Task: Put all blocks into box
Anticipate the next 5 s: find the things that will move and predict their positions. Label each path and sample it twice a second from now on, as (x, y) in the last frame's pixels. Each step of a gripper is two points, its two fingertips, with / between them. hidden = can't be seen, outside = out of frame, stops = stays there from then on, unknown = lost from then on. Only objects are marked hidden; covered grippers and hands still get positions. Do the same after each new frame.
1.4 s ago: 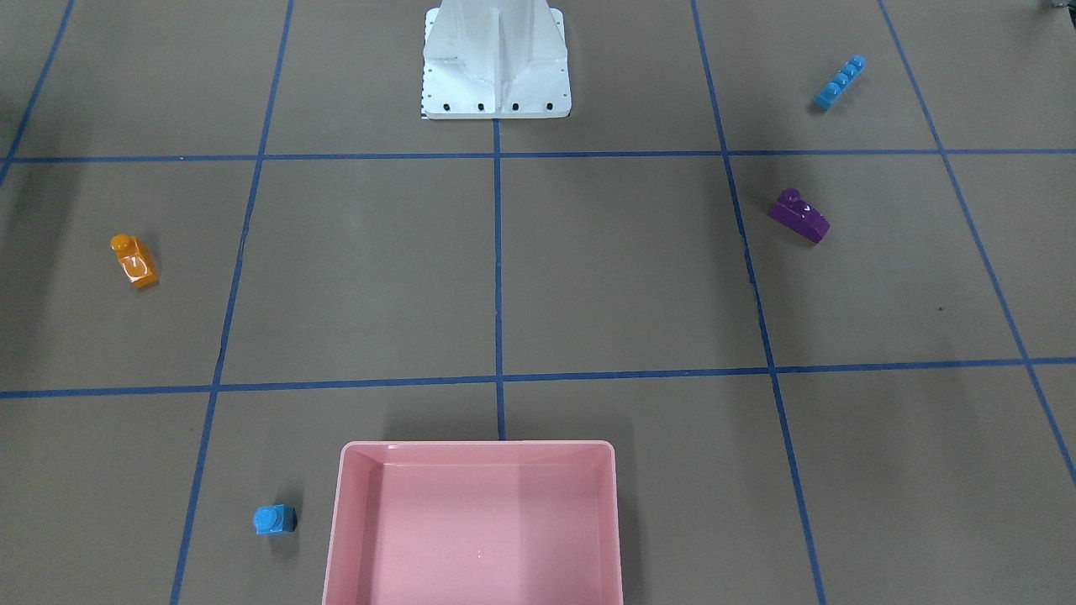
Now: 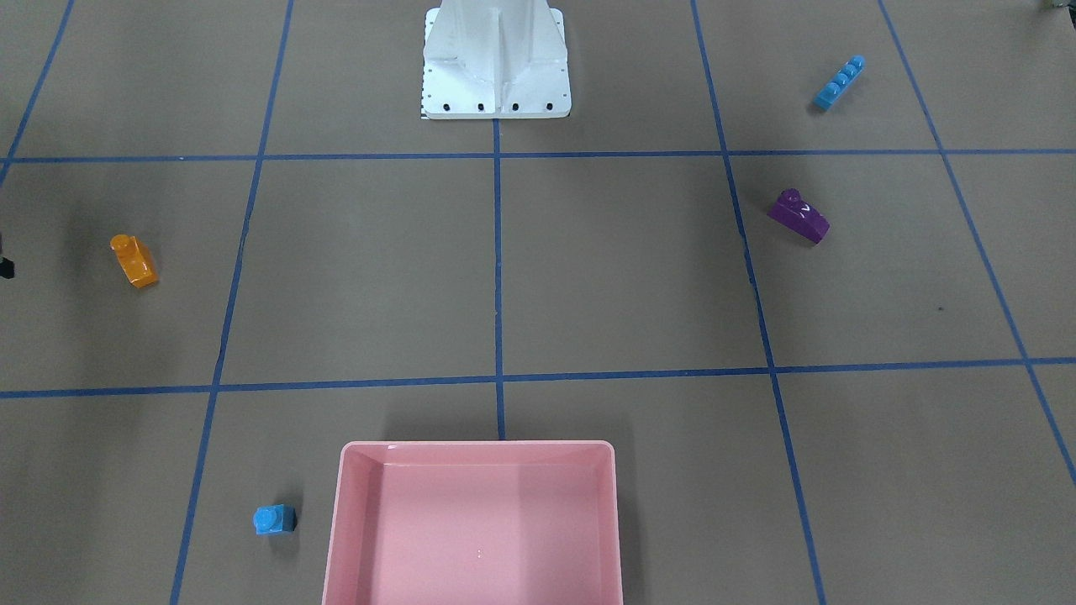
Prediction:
orange block: (134, 261) (134, 261) (134, 261) (134, 261) (134, 261) (114, 264) (82, 268) hidden hidden hidden hidden
robot's left gripper: outside outside/(1060, 208) outside/(1050, 204) outside/(1048, 201) outside/(1047, 199) outside/(1041, 197) (1036, 206)/(968, 187) (942, 187)/(881, 174) (870, 182)/(814, 194) (864, 188)/(816, 209) (857, 194)/(816, 219)
robot's right gripper: (16, 275)/outside (145, 264)/(81, 296) (157, 249)/(99, 279) (153, 247)/(96, 274) (161, 243)/(108, 267) (146, 251)/(122, 259) (101, 256)/(77, 263) (67, 262)/(41, 269) (33, 261)/(7, 271) outside outside

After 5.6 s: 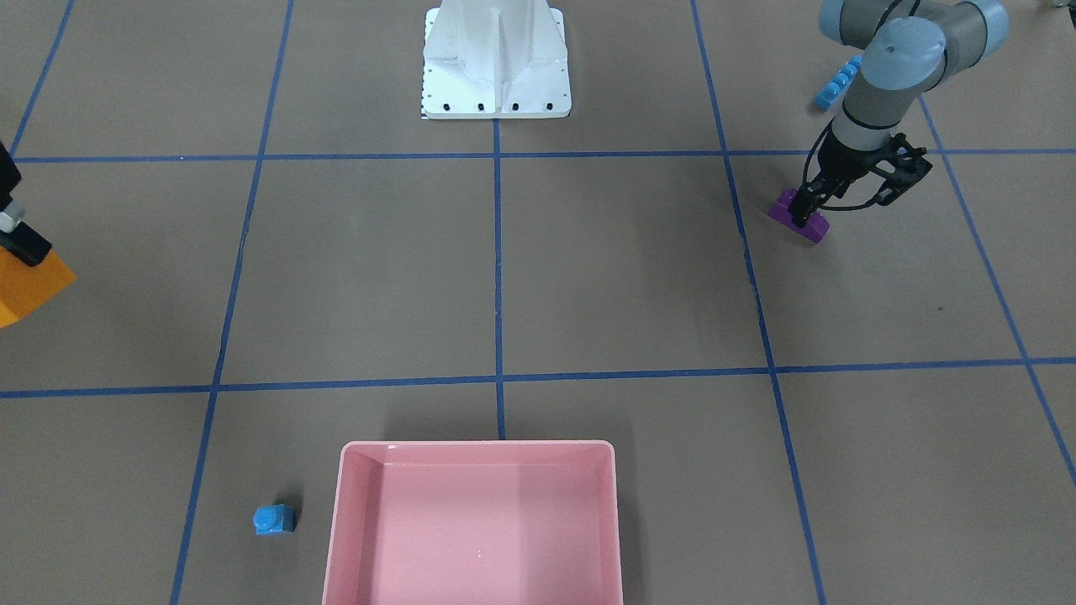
orange block: (25, 282) (115, 324) (207, 369) (305, 422) (346, 477) (374, 533) (403, 589) stops
purple block: (800, 215) (800, 215) (798, 214) (787, 211) (763, 203) (737, 195) (710, 187) (652, 193) (605, 260) (565, 351) (526, 442)
robot's left gripper: (834, 199)/(797, 226) (813, 196)/(777, 222) (788, 210)/(775, 219) (778, 200)/(765, 209) (762, 185)/(748, 193) (744, 174)/(730, 181) (706, 175)/(691, 180) (642, 179)/(625, 180) (593, 248)/(575, 253) (528, 351)/(509, 362) (495, 437)/(475, 452)
robot's right gripper: (45, 261)/(8, 278) (142, 308)/(102, 326) (230, 338)/(188, 356) (330, 389)/(290, 407) (410, 506)/(376, 523) (435, 550)/(404, 565) (450, 547)/(394, 573) (412, 544)/(327, 586) (268, 526)/(185, 573) (267, 510)/(189, 558) (280, 500)/(206, 546)

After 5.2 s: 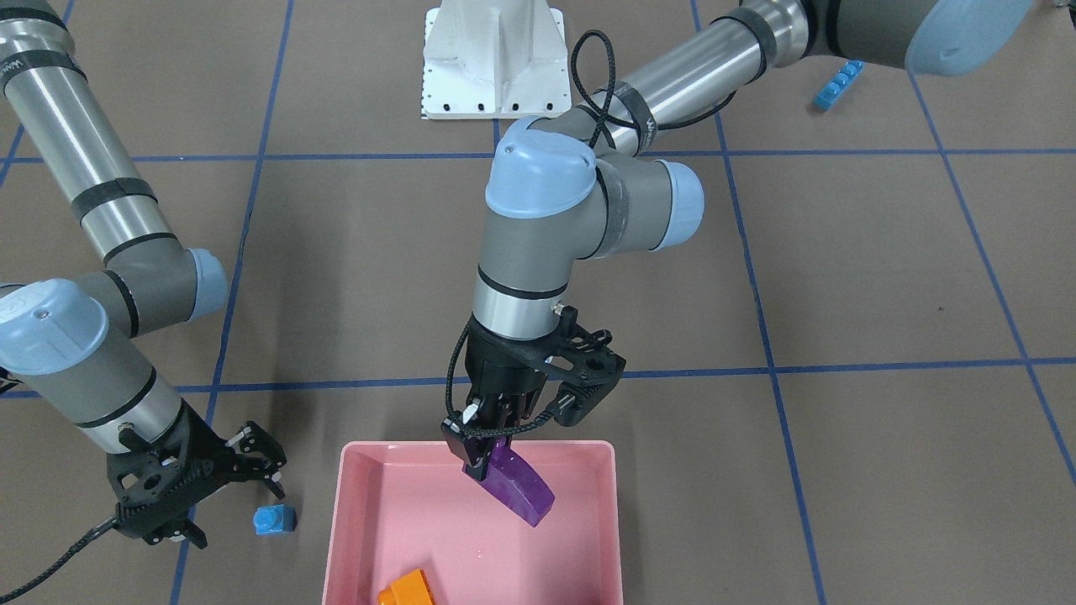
purple block: (509, 481) (510, 496) (511, 510) (506, 520) (501, 530) (496, 539) stops
small blue block: (274, 519) (274, 519) (274, 519) (265, 524) (256, 528) (243, 535) (218, 554) (288, 553) (359, 552) (407, 550) (435, 548)
robot's left gripper: (496, 456)/(477, 473) (501, 478)/(482, 496) (498, 488)/(478, 507) (509, 472)/(462, 515) (496, 463)/(439, 512) (477, 425)/(416, 476) (510, 348)/(442, 392) (630, 282)/(564, 305) (702, 232)/(636, 241) (757, 195)/(691, 195) (802, 151)/(740, 147)
robot's right gripper: (280, 497)/(209, 542) (294, 492)/(227, 535) (298, 493)/(233, 533) (306, 504)/(247, 541) (298, 516)/(258, 540) (262, 537)/(235, 553) (227, 557)/(198, 574) (287, 573)/(254, 588) (390, 565)/(357, 577) (423, 549)/(384, 564) (440, 537)/(358, 566)

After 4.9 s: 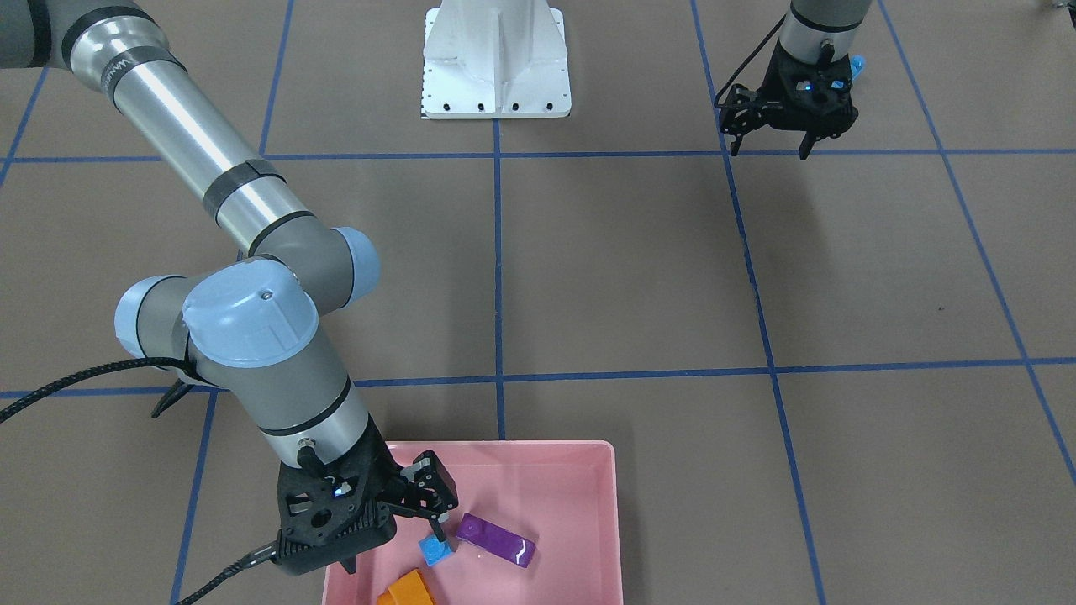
long blue block: (839, 82) (839, 82) (839, 82) (839, 82) (839, 82) (839, 82) (836, 83) (832, 84) (826, 79) (815, 68) (787, 65)
robot's left gripper: (798, 158)/(735, 154) (821, 129)/(763, 121) (868, 116)/(815, 100) (886, 114)/(837, 98) (878, 99)/(831, 83) (862, 85)/(816, 69) (856, 84)/(812, 69) (852, 84)/(816, 71) (839, 81)/(822, 75) (829, 71)/(812, 66) (793, 54)/(776, 49)
robot's right gripper: (439, 537)/(358, 566) (433, 516)/(351, 549) (374, 467)/(293, 503) (301, 395)/(219, 428) (236, 326)/(152, 349) (170, 301)/(88, 323) (116, 285)/(35, 306) (77, 261)/outside (48, 238)/outside (12, 223)/outside outside

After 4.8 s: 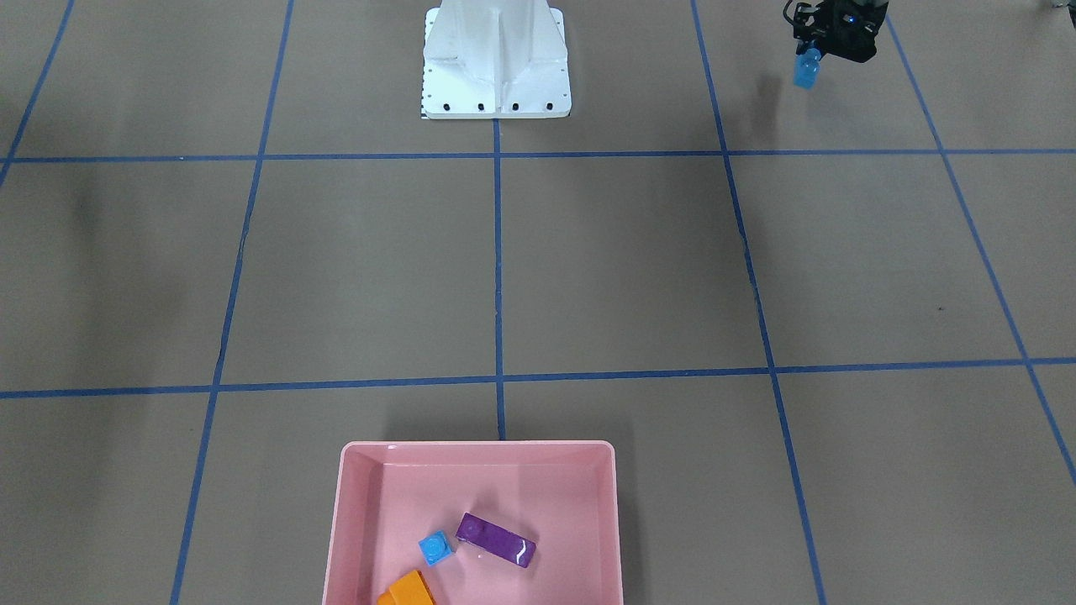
long blue block: (809, 62) (760, 68) (711, 74) (666, 97) (623, 129) (609, 141) (598, 151) (580, 162) (551, 175) (505, 221) (456, 271)
robot's left gripper: (814, 60)/(798, 55) (759, 57)/(743, 52) (711, 74)/(696, 66) (678, 93)/(662, 83) (626, 131)/(611, 119) (609, 155)/(593, 144) (599, 162)/(582, 151) (594, 163)/(576, 152) (560, 175)/(540, 163) (487, 250)/(465, 242) (453, 286)/(428, 280)

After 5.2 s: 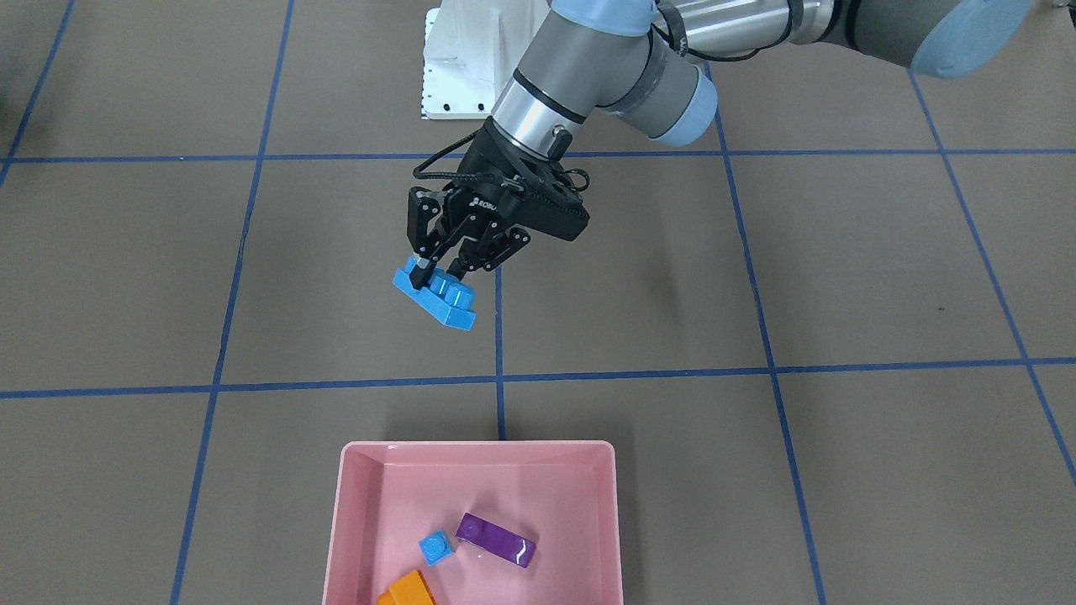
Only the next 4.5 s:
long blue block: (435, 292) (449, 355) (462, 418) (477, 478) (507, 522) (537, 565) (551, 586) stops
robot's left gripper: (441, 293)/(416, 287) (411, 333)/(383, 330) (411, 395)/(384, 398) (478, 471)/(460, 483) (547, 524)/(538, 541) (536, 473)/(507, 519) (542, 438)/(508, 493) (632, 389)/(590, 442) (776, 340)/(727, 382) (861, 300)/(804, 331)
robot's right gripper: outside outside outside outside outside outside outside outside (88, 390)/(49, 399) (293, 506)/(258, 513)

